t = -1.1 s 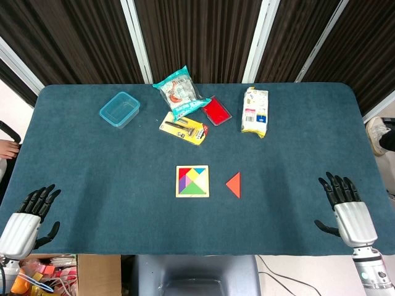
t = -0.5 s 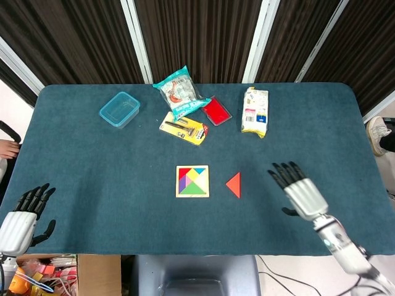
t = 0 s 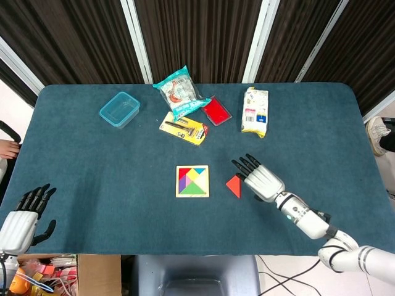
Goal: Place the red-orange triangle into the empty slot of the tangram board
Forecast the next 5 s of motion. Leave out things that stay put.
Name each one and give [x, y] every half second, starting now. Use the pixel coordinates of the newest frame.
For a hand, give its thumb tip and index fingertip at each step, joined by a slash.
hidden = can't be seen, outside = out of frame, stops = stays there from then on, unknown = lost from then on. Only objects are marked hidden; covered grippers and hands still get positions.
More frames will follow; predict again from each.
red-orange triangle: [235, 185] [235, 185] [235, 185] [235, 186] [229, 182] [207, 178] [199, 178] [200, 180] stops
right robot hand: [237, 175]/[232, 161] [227, 176]/[222, 163] [226, 177]/[220, 164] [226, 178]/[220, 164] [220, 172]/[213, 158] [199, 169]/[191, 154] [189, 169]/[182, 154] [190, 170]/[184, 155] stops

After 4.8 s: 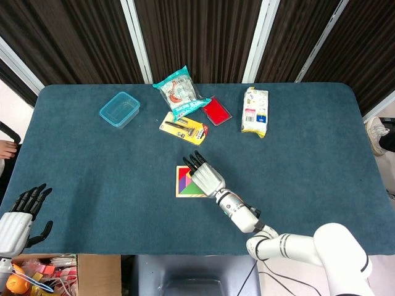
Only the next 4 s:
right robot hand: [190, 173]/[183, 157] [191, 173]/[185, 157] [191, 173]/[185, 157] [197, 168]/[192, 155] [197, 169]/[193, 156] [198, 171]/[193, 158] [198, 172]/[194, 159] [206, 173]/[200, 162] [213, 173]/[207, 163]

